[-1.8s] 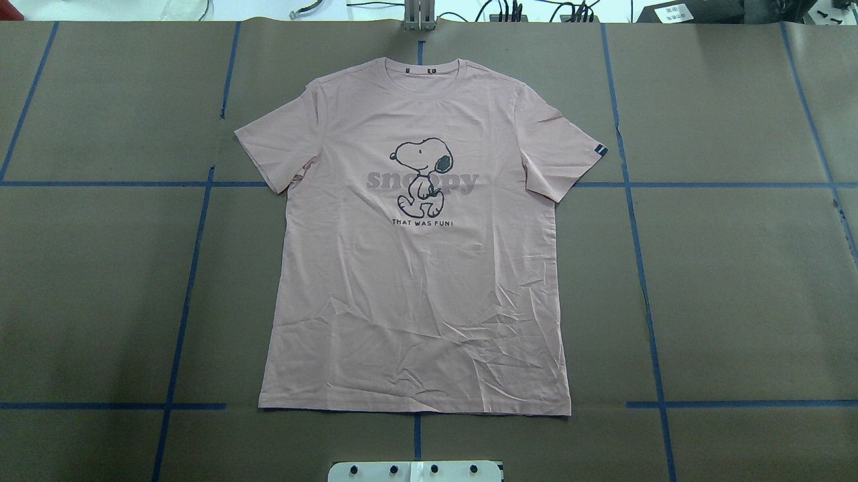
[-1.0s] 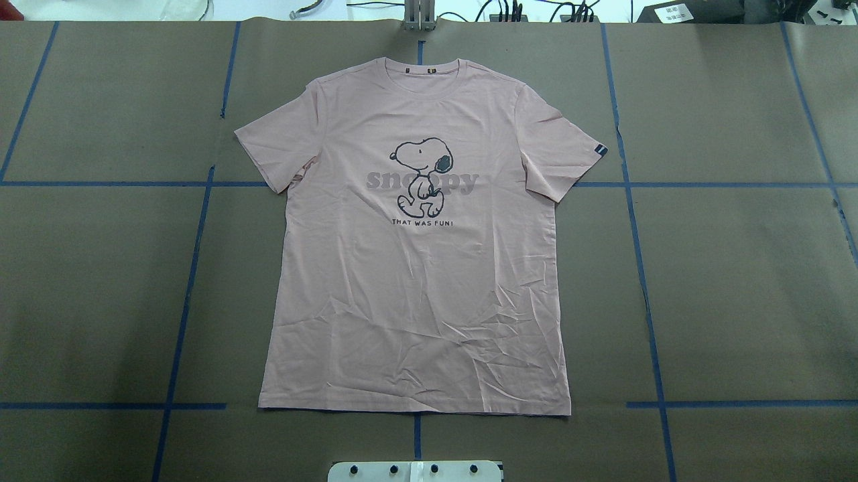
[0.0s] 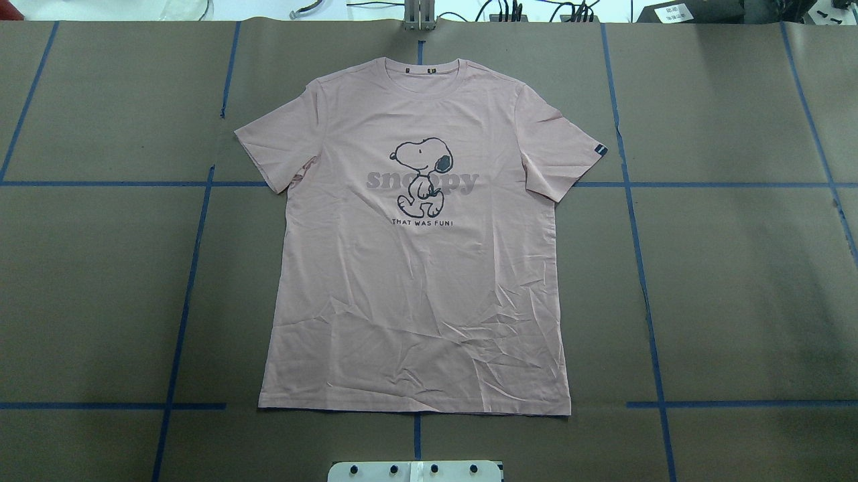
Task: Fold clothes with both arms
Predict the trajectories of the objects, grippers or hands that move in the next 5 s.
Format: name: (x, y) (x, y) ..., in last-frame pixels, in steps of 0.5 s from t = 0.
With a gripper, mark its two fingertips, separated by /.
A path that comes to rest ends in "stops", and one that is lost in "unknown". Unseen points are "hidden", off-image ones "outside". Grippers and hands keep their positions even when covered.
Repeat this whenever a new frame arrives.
robot's right gripper: (855, 105)/outside (699, 78)/(746, 77) (612, 98)/(643, 99) (586, 128)/(613, 129) (586, 139)/(611, 139) (588, 143)/(612, 143) (589, 144)/(611, 145) (590, 145)/(610, 146) (592, 144)/(593, 144) (560, 126)/(561, 126) (512, 124)/(514, 124)

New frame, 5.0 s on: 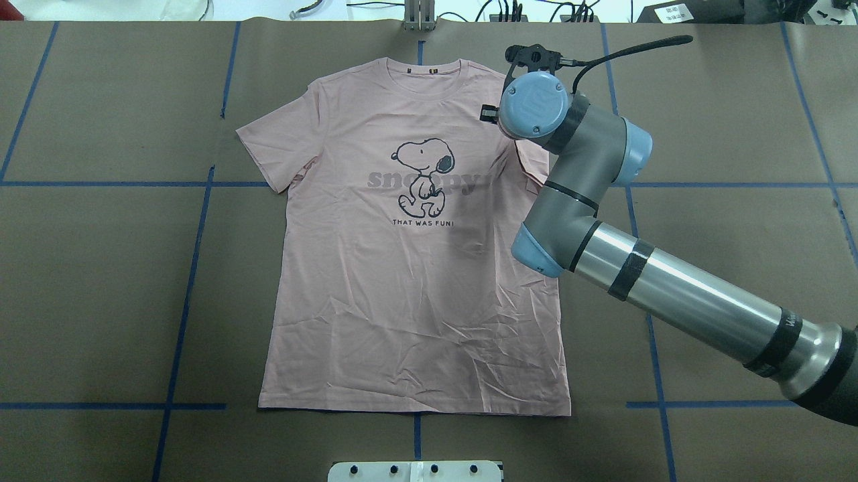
robot's left gripper: outside outside outside/(3, 100) (94, 97)/(132, 109) (201, 122)/(234, 125) (222, 128)/(249, 130) (224, 123)/(248, 125) (228, 124)/(248, 126) (234, 130)/(251, 131) stops
robot's right gripper: (513, 124)/(514, 124) (485, 131)/(513, 135) (489, 114)/(535, 116) (598, 92)/(645, 87) (692, 106)/(738, 95) (702, 111)/(748, 100) stops

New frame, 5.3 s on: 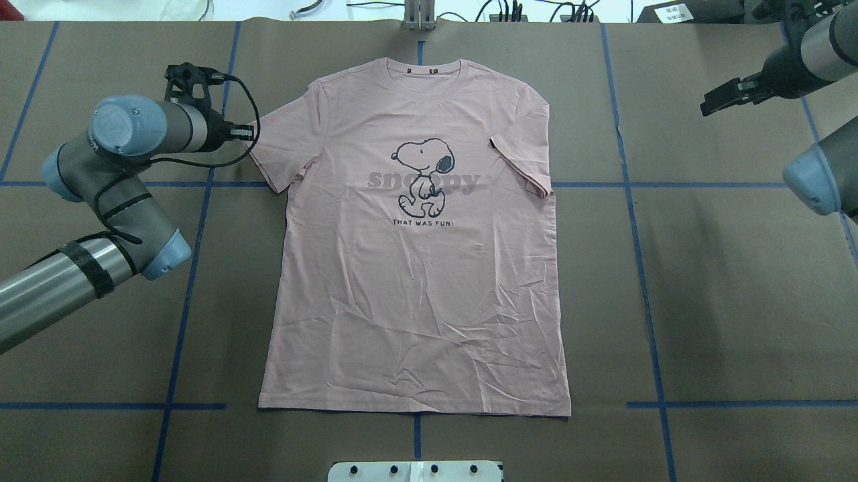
robot's left gripper: (245, 132)/(246, 132) (259, 127)/(260, 127) (294, 127)/(295, 127) (334, 123)/(335, 123) (341, 119)/(343, 119) (319, 133)/(363, 133) (298, 187)/(348, 189) (278, 288)/(329, 288) (262, 373)/(305, 369) (253, 387)/(275, 385) (252, 392)/(272, 390)
robot's right gripper: (703, 112)/(749, 100) (702, 111)/(749, 100) (702, 110)/(749, 99) (702, 111)/(749, 100) (702, 111)/(748, 100) (689, 113)/(737, 107) (639, 195)/(689, 197) (569, 314)/(617, 323) (549, 373)/(590, 382) stops

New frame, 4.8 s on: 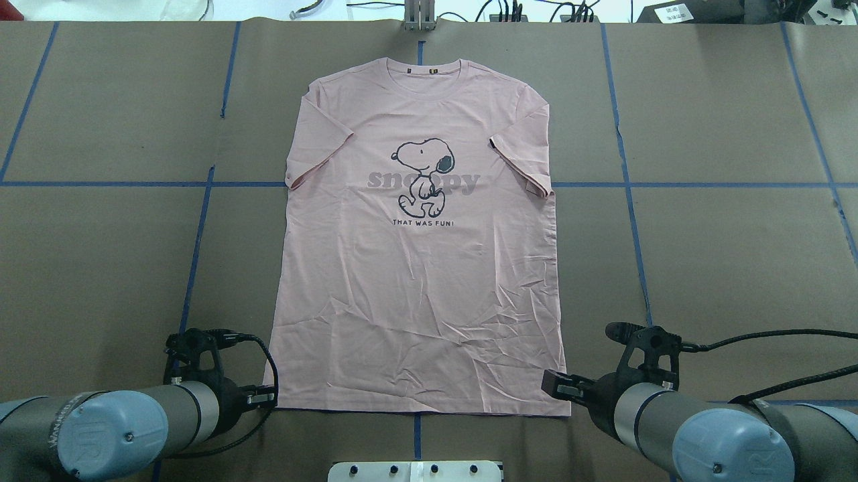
pink Snoopy T-shirt: (421, 240) (421, 240) (421, 240) (421, 240) (421, 240) (421, 240) (421, 240) (421, 240) (421, 240) (421, 243) (419, 263)
robot's left gripper: (251, 391)/(273, 389) (254, 393)/(273, 392) (256, 396)/(273, 394) (259, 397)/(272, 396) (267, 401)/(269, 401) (273, 401)/(274, 401) (278, 401)/(280, 401) stops
robot's right gripper: (549, 377)/(589, 386) (549, 376)/(589, 385) (549, 376)/(590, 385) (550, 376)/(590, 385) (550, 379)/(589, 388) (555, 397)/(582, 405) (560, 404)/(584, 412) (556, 406)/(580, 413) (554, 405)/(575, 411) (566, 401)/(567, 401) (575, 396)/(575, 396)

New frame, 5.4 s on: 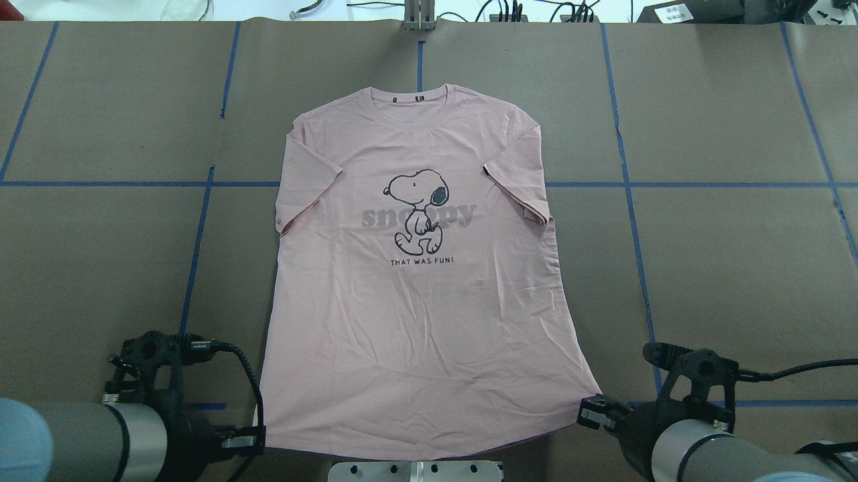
pink Snoopy T-shirt: (417, 278) (414, 274) (411, 270) (407, 252) (406, 238) (406, 233) stops
robot's left gripper: (258, 435)/(259, 435) (224, 454)/(226, 454) (241, 378)/(242, 378) (241, 257)/(242, 257) (246, 174)/(247, 174) (265, 137)/(266, 137) (268, 142)/(269, 142) (272, 160)/(273, 160) (274, 166)/(275, 166) (275, 166)/(277, 166) (252, 159)/(295, 167)
robot's right gripper: (597, 402)/(598, 402) (630, 421)/(631, 422) (603, 352)/(604, 352) (558, 244)/(559, 245) (535, 177)/(536, 177) (509, 141)/(510, 141) (509, 138)/(510, 138) (520, 140)/(520, 140) (530, 132)/(531, 132) (531, 131)/(533, 132) (515, 129)/(551, 132)

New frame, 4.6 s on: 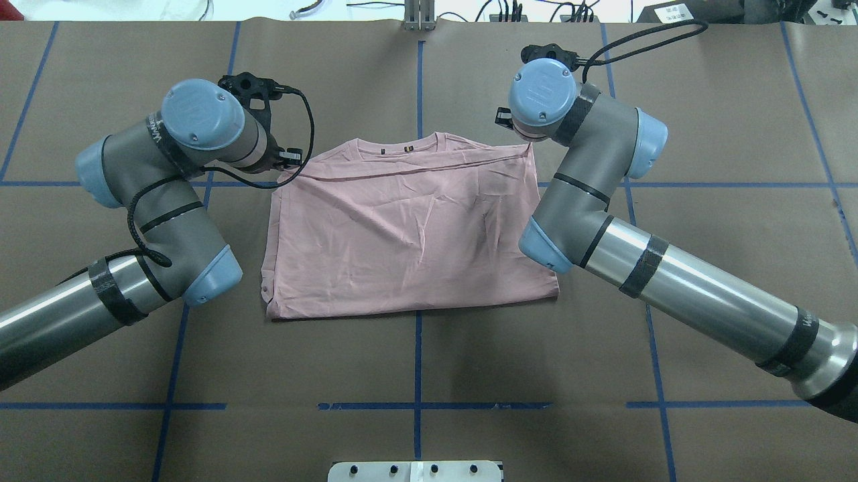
pink Snoopy T-shirt: (409, 228) (409, 228) (409, 228) (409, 228) (409, 228) (409, 228) (403, 226) (372, 212) (330, 184) (312, 174) (311, 174)
robot's left gripper: (274, 165)/(281, 165) (245, 162)/(293, 171) (237, 241)/(283, 245) (267, 287)/(291, 286) (267, 293)/(290, 293) (281, 305)/(285, 305) (269, 292)/(269, 292) (218, 196)/(219, 196) (203, 108)/(204, 108) (179, 83)/(199, 90) (168, 77)/(212, 94)
robot's right gripper: (529, 131)/(535, 132) (517, 131)/(556, 134) (538, 142)/(589, 144) (539, 142)/(590, 145) (540, 143)/(591, 145) (540, 143)/(591, 145) (540, 143)/(591, 145) (541, 144)/(592, 146) (541, 144)/(592, 146) (514, 140)/(563, 147) (421, 124)/(450, 136)

